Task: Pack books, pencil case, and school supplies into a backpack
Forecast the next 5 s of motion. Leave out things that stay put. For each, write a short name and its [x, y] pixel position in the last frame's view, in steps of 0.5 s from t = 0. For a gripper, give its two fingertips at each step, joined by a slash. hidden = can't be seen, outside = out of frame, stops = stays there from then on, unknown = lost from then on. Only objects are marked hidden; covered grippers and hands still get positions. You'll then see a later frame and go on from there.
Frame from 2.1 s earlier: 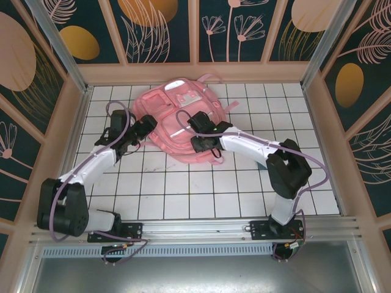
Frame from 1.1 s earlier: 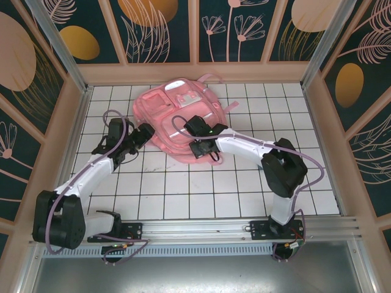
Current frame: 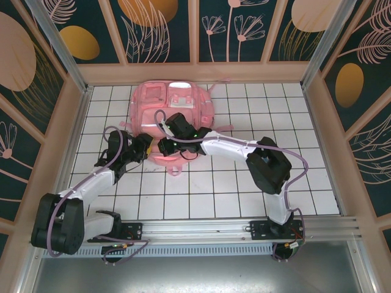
pink backpack: [172, 123] [172, 123] [172, 124] [171, 124] [169, 125] [167, 126] [167, 126] [167, 126] [167, 127] [166, 129] [165, 130]
robot's left gripper: [153, 145]/[155, 138] [155, 146]/[155, 141] [154, 144]/[154, 144] [153, 145]/[153, 144] [153, 148]/[153, 148] [145, 151]/[153, 142] [157, 125]/[169, 122] [187, 114]/[196, 114] [190, 115]/[191, 115] [183, 115]/[183, 115] [184, 116]/[184, 116]
robot's right gripper: [159, 146]/[160, 146] [161, 148]/[162, 148] [188, 142]/[188, 142] [205, 125]/[205, 124] [203, 114]/[203, 114] [204, 114]/[212, 110] [203, 113]/[213, 112] [209, 121]/[219, 124] [213, 121]/[222, 124] [196, 119]/[201, 122] [185, 121]/[188, 125]

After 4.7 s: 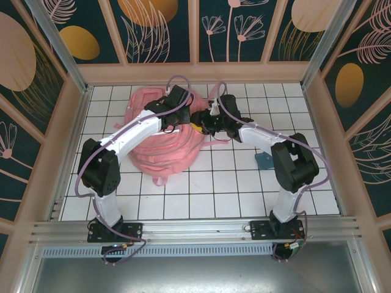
pink backpack: [166, 130] [165, 130] [165, 131] [165, 131] [165, 131] [166, 131] [166, 131] [166, 130] [168, 130] [172, 130] [175, 131]
robot's left gripper: [184, 115]/[184, 115] [184, 115]/[184, 115] [184, 115]/[185, 115] [185, 117]/[185, 117] [193, 105]/[194, 105] [159, 111]/[171, 106] [128, 135]/[140, 127] [135, 135]/[145, 128] [138, 135]/[146, 128] [143, 131]/[150, 125] [146, 132]/[149, 129]
robot's right gripper: [188, 120]/[192, 124] [184, 121]/[187, 125] [183, 125]/[184, 127] [184, 135]/[184, 135] [193, 132]/[197, 135] [191, 131]/[201, 131] [180, 133]/[190, 131] [176, 145]/[185, 136] [178, 151]/[184, 142] [188, 148]/[190, 146] [190, 147]/[190, 147]

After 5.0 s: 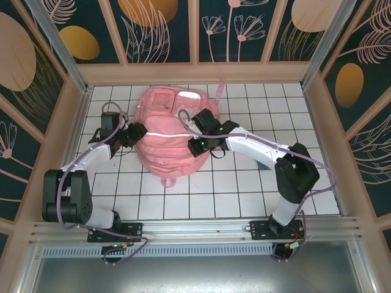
pink backpack: [175, 131] [184, 131] [190, 131] [192, 131] [192, 130] [192, 130] [192, 130] [192, 130] [192, 130] [189, 127] [186, 125]
robot's left gripper: [146, 132]/[149, 129] [154, 129]/[156, 127] [162, 131]/[163, 130] [163, 129]/[163, 129] [163, 127]/[164, 127] [162, 131]/[170, 124] [163, 141]/[172, 139] [171, 151]/[176, 151] [172, 150]/[172, 150] [160, 142]/[160, 142] [143, 144]/[155, 141]
robot's right gripper: [190, 147]/[190, 147] [193, 156]/[193, 156] [206, 145]/[206, 145] [198, 149]/[198, 148] [170, 146]/[171, 146] [179, 142]/[189, 142] [212, 135]/[220, 141] [206, 136]/[212, 140] [211, 136]/[212, 137] [210, 134]/[211, 134] [216, 122]/[230, 127]

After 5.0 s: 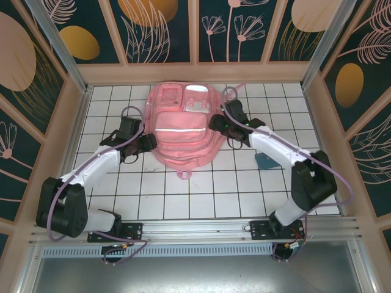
small teal wallet: [269, 160] [269, 160] [254, 157] [241, 159] [241, 159] [241, 151] [242, 143] [234, 140] [221, 141] [209, 141] [204, 140]
robot's left gripper: [144, 144]/[155, 141] [145, 133]/[160, 131] [155, 130]/[171, 130] [165, 125]/[181, 126] [167, 127]/[184, 128] [168, 127]/[185, 129] [185, 128]/[202, 137] [189, 127]/[205, 137] [188, 121]/[203, 131] [193, 117]/[200, 122] [195, 117]/[200, 120]
robot's right gripper: [215, 122]/[229, 127] [266, 147]/[278, 157] [244, 146]/[257, 152] [242, 145]/[252, 150] [247, 157]/[253, 163] [248, 156]/[248, 156] [253, 137]/[253, 137] [252, 137]/[252, 137] [247, 136]/[247, 136] [215, 140]/[215, 140] [208, 137]/[208, 137]

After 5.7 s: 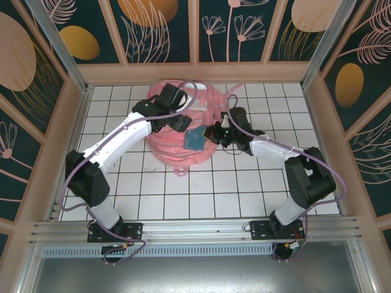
pink backpack: [185, 123] [185, 123] [185, 123] [188, 125] [193, 125] [195, 124] [199, 123] stops
small teal wallet: [196, 138] [196, 138] [195, 136] [196, 131] [201, 121] [203, 118] hidden hidden hidden hidden hidden
robot's left gripper: [173, 112]/[187, 122] [172, 124]/[181, 137] [177, 122]/[178, 125] [192, 121]/[193, 122] [199, 114]/[200, 115] [204, 113]/[205, 114] [212, 106]/[224, 111] [163, 113]/[183, 110] [141, 134]/[159, 126] [148, 135]/[164, 126] [163, 133]/[172, 127]
robot's right gripper: [204, 133]/[204, 133] [204, 132]/[204, 132] [205, 131]/[205, 131] [206, 128]/[206, 128] [208, 117]/[208, 117] [214, 117]/[216, 123] [234, 130]/[240, 137] [202, 142]/[211, 144] [189, 147]/[194, 149] [194, 145]/[197, 146] [199, 146]/[200, 147]

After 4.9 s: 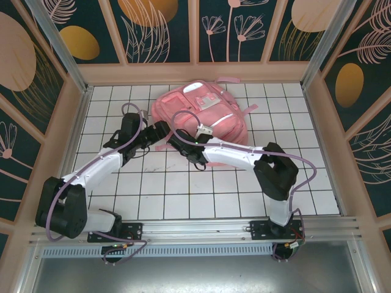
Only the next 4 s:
pink backpack: [201, 123] [202, 123] [203, 123] [205, 123] [204, 123] [200, 123] [189, 125] [184, 125] [184, 125]
robot's left gripper: [159, 134]/[170, 127] [176, 134]/[181, 129] [189, 134]/[193, 129] [192, 132]/[193, 132] [192, 132]/[192, 132] [185, 131]/[185, 131] [152, 130]/[160, 123] [156, 144]/[161, 137] [152, 143]/[158, 134]
robot's right gripper: [198, 146]/[199, 147] [199, 146]/[200, 146] [199, 146]/[199, 146] [202, 147]/[203, 147] [203, 147]/[204, 147] [216, 141]/[216, 141] [193, 141]/[193, 141] [172, 141]/[172, 140] [171, 139]/[171, 139]

